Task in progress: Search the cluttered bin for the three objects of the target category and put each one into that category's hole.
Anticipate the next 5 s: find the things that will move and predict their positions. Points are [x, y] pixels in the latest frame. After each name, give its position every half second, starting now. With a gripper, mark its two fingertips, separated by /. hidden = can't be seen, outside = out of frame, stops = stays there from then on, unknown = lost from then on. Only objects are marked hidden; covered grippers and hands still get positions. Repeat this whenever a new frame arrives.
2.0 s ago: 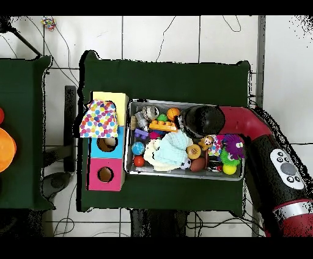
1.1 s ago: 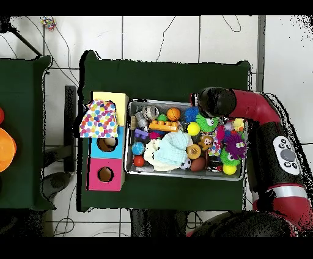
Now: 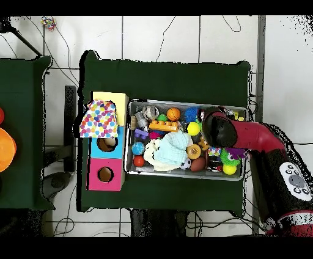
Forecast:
green puffer ball with face: [207, 122] [206, 124] [209, 126] [213, 128] [206, 123] stops
gripper: [204, 108]/[213, 106] [197, 121]/[207, 119] [206, 126]/[215, 125] [214, 134]/[223, 133] [222, 147]/[231, 146] [223, 156]/[233, 155] [218, 157]/[227, 156] [219, 157]/[229, 156] [218, 154]/[227, 153] [216, 150]/[224, 148] [219, 151]/[228, 149]

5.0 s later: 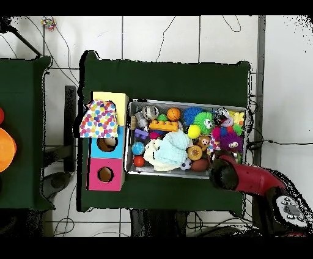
gripper: [221, 151]/[231, 150] [232, 152]/[242, 152] [230, 141]/[240, 140] [225, 128]/[235, 126] [237, 134]/[247, 133] [244, 128]/[255, 127] [239, 134]/[249, 133] [226, 144]/[235, 143] [226, 153]/[236, 153] [219, 157]/[229, 156] [203, 150]/[212, 148]

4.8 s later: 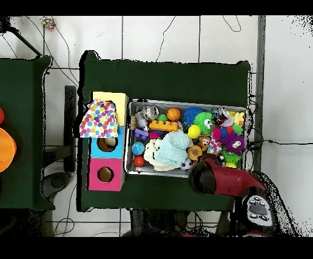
gripper: [212, 155]/[221, 154] [203, 148]/[213, 147] [217, 154]/[226, 154] [208, 158]/[217, 156] [206, 158]/[215, 157] [210, 156]/[219, 156] [209, 157]/[218, 157] [213, 159]/[223, 159] [217, 159]/[226, 159] [214, 155]/[224, 155] [215, 149]/[225, 149]

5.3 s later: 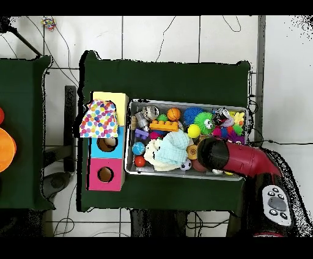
gripper: [215, 142]/[225, 142] [217, 133]/[227, 133] [217, 128]/[227, 127] [218, 127]/[227, 126] [218, 127]/[227, 126] [219, 129]/[229, 128] [223, 129]/[232, 128] [221, 128]/[230, 127] [216, 127]/[225, 126] [219, 126]/[228, 126] [220, 122]/[230, 122]

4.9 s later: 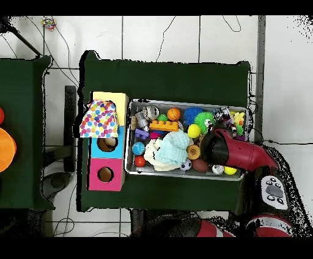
multicoloured spiky ball: [229, 132] [229, 132] [229, 132] [229, 133] [229, 133] [229, 133] [228, 133] [225, 134] [221, 136] [218, 137] [215, 138]
gripper: [221, 124]/[230, 123] [217, 118]/[227, 117] [217, 119]/[227, 118] [221, 131]/[230, 131] [220, 131]/[229, 131] [220, 130]/[229, 131] [219, 130]/[228, 131] [218, 131]/[224, 131] [218, 134]/[218, 134] [216, 136]/[216, 136] [213, 137]/[213, 137]

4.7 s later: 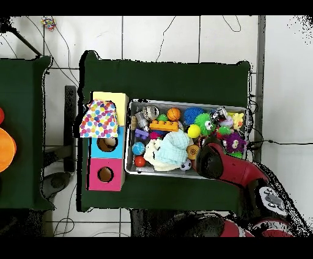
multicoloured spiky ball: [218, 137] [213, 138] [202, 140] [193, 140] [195, 143] [198, 145] [199, 145] [202, 146] [202, 147] [199, 146] [201, 147]
purple spiky toy: [235, 143] [234, 143] [227, 143] stops
gripper: [215, 135]/[215, 135] [213, 139]/[213, 139] [203, 141]/[203, 141] [194, 137]/[194, 137] [198, 140]/[198, 140] [201, 144]/[201, 144] [201, 143]/[201, 143] [205, 142]/[205, 142] [204, 143]/[208, 144] [199, 142]/[208, 142] [202, 142]/[211, 143]

